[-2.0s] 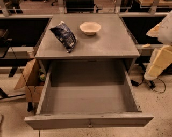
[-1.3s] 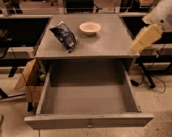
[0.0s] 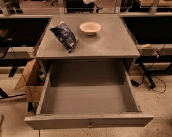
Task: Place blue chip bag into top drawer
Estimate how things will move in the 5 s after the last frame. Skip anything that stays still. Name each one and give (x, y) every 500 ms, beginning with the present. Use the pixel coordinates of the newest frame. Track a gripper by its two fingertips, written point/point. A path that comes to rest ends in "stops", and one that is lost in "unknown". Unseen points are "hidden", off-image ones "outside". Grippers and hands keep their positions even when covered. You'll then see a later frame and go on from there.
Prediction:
blue chip bag: (64, 37) (64, 37) (64, 37) (64, 37) (64, 37) (64, 37) (64, 37) (64, 37) (64, 36) (66, 36) (71, 37)
robot gripper with yellow fingers: outside outside outside (52, 43)/(76, 26) (53, 41)/(76, 26) (52, 38)/(75, 26) (52, 38)/(73, 26) (54, 39)/(71, 29) (58, 39)/(70, 32) (63, 38)/(69, 34) (68, 40)/(74, 35)

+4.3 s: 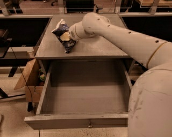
blue chip bag: (65, 36) (69, 36) (74, 38) (77, 50) (79, 62) (83, 74) (89, 78) (90, 76) (91, 73) (90, 74) (89, 78)
robot gripper with yellow fingers: (61, 39)/(67, 34) (66, 39)/(72, 34) (72, 41)/(77, 36) (74, 53)/(79, 48) (76, 65)/(81, 60) (80, 76)/(85, 72) (86, 80)/(91, 76) (87, 77)/(91, 73) (87, 75)/(92, 71) (86, 76)/(94, 70) (81, 79)/(99, 69)

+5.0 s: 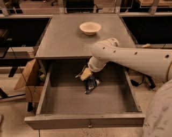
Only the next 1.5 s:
robot gripper with yellow fingers: (81, 79)/(99, 69) (79, 78)/(100, 67) (79, 77)/(101, 66) (79, 79)/(102, 67)

